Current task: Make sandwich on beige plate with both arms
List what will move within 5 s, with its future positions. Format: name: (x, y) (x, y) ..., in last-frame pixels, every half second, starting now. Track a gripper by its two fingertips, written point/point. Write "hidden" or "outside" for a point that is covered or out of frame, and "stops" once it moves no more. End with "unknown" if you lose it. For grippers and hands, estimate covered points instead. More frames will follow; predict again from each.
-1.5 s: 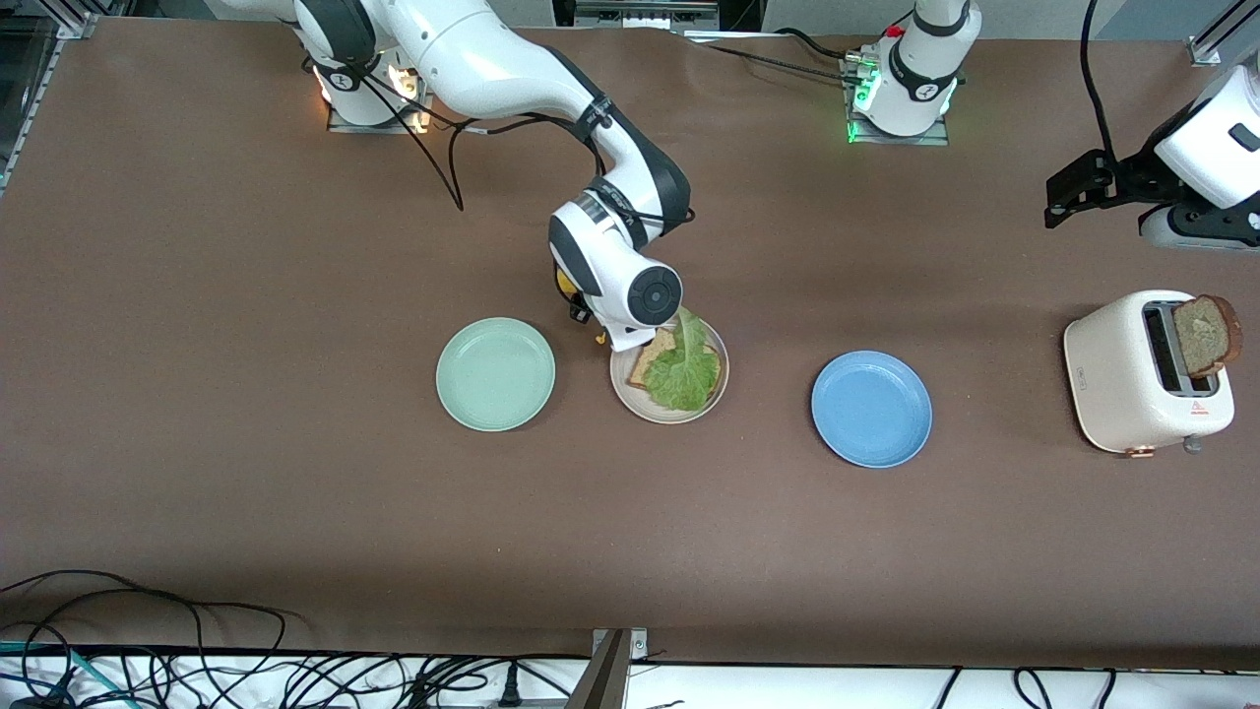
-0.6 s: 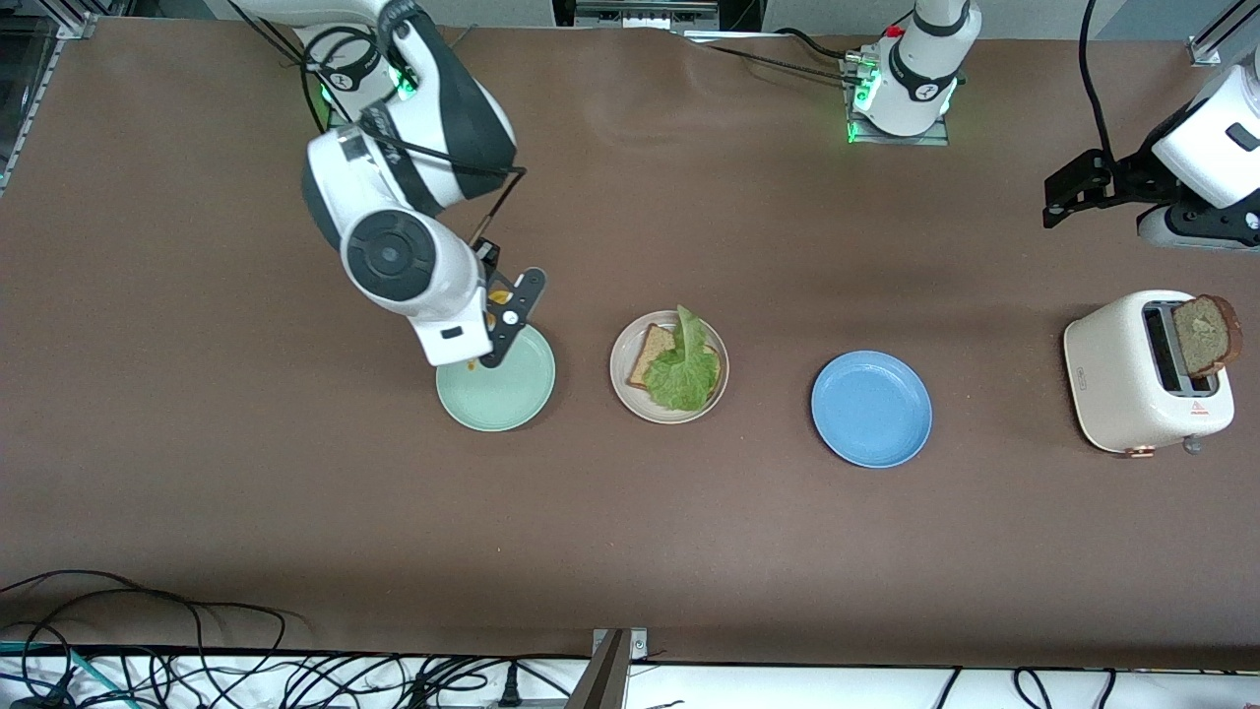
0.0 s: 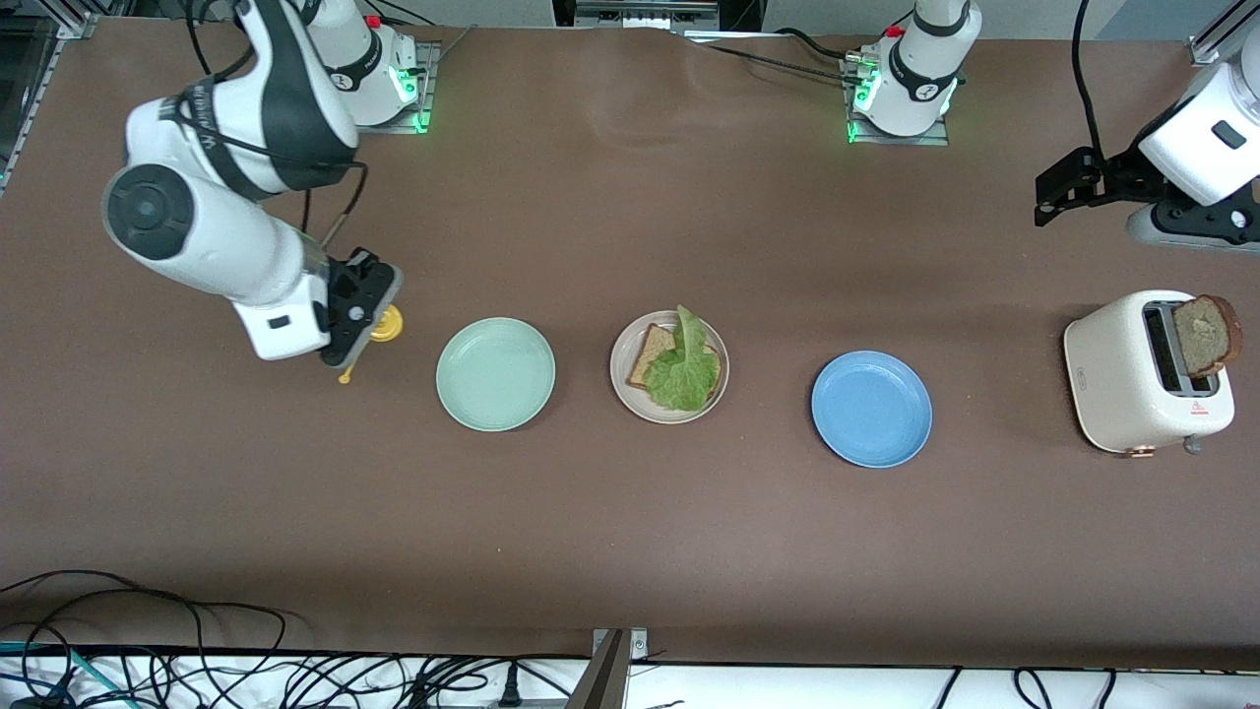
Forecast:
yellow mustard bottle: (380, 321) (361, 337) (343, 353) (332, 368) (367, 377) (376, 381) (374, 381) stops
robot's left gripper: (1041, 217)/(1127, 226) (1036, 216)/(1122, 226) (1035, 216)/(1121, 226) (1029, 215)/(1115, 225) (1028, 214)/(1114, 225) (1028, 214)/(1114, 225) (1028, 214)/(1114, 225) (1028, 214)/(1114, 225) (1028, 214)/(1114, 225) (1028, 214)/(1114, 225) (1075, 233)/(1161, 235)
robot's right gripper: (370, 321)/(378, 310) (307, 350)/(315, 340) (299, 365)/(307, 356) (329, 373)/(337, 365) (363, 381)/(372, 373) (372, 384)/(380, 377) (362, 393)/(386, 370) (339, 396)/(381, 357) (319, 376)/(362, 336) (298, 351)/(347, 318) (264, 310)/(322, 292)

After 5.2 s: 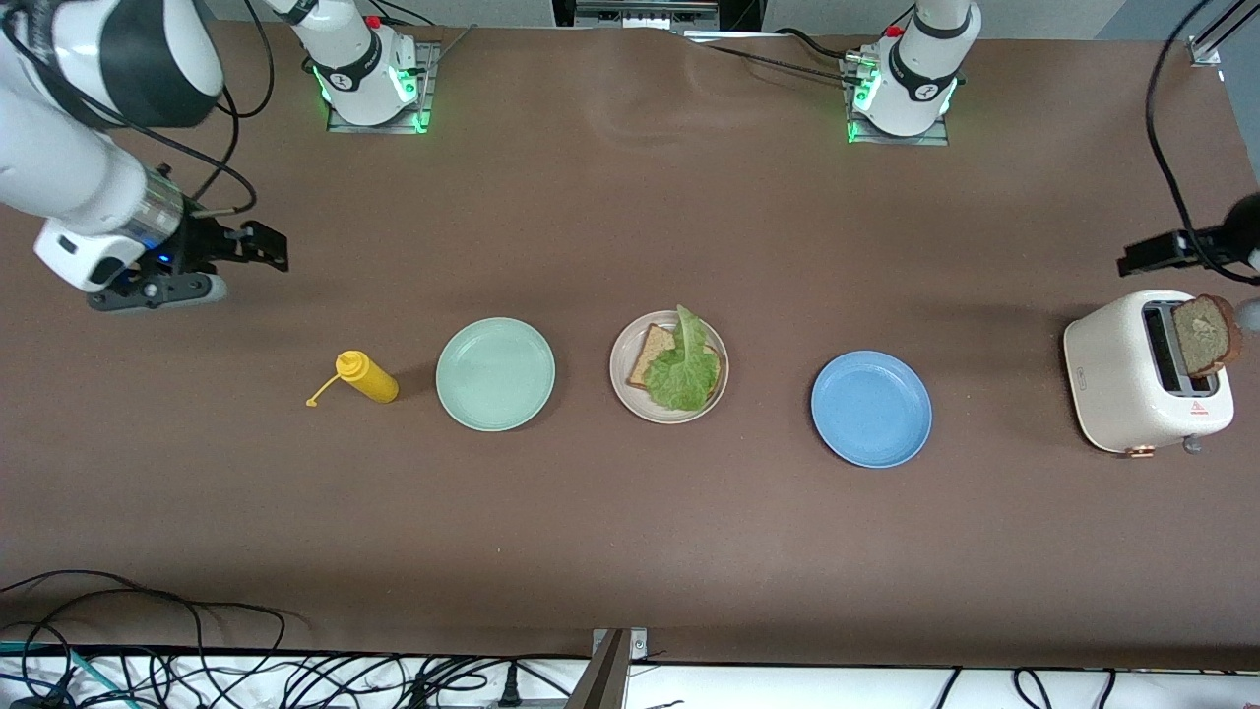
bread slice with brown crust: (1205, 335) (1205, 335) (1205, 335) (1205, 335) (1201, 336) (1218, 340) (1187, 320) (1012, 300) (782, 282) (687, 316) (667, 330)
robot's left gripper: (1121, 265)/(1200, 259) (1202, 299)/outside (1218, 311)/outside (1188, 321)/(1240, 320) (1215, 323)/(1224, 323) (1239, 324)/(1245, 324) (1235, 291)/(1243, 292) (1017, 281)/(1023, 284) (796, 263)/(800, 265) (708, 309)/(711, 309) (688, 323)/(689, 324)
robot's right gripper: (218, 277)/(284, 267) (134, 229)/(208, 230) (82, 215)/(158, 221) (82, 210)/(158, 217) (100, 212)/(177, 215) (125, 215)/(204, 215) (124, 215)/(203, 215) (121, 215)/(200, 215) stops

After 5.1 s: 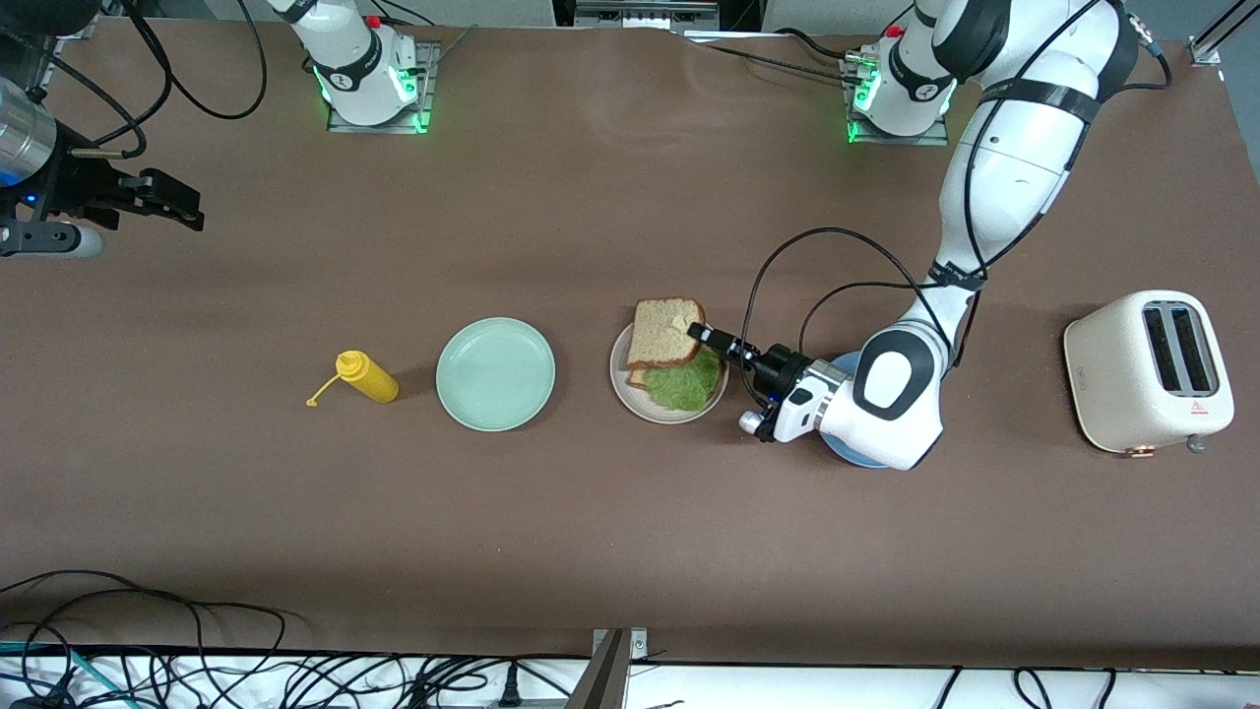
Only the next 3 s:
bread slice with brown crust: (665, 333) (668, 344) (671, 355) stops
robot's left gripper: (691, 327)/(692, 328) (694, 348)/(695, 350) (699, 349)/(710, 363) (731, 345)/(763, 369) (811, 343)/(863, 365) (917, 306)/(989, 323) (992, 244)/(1073, 255)

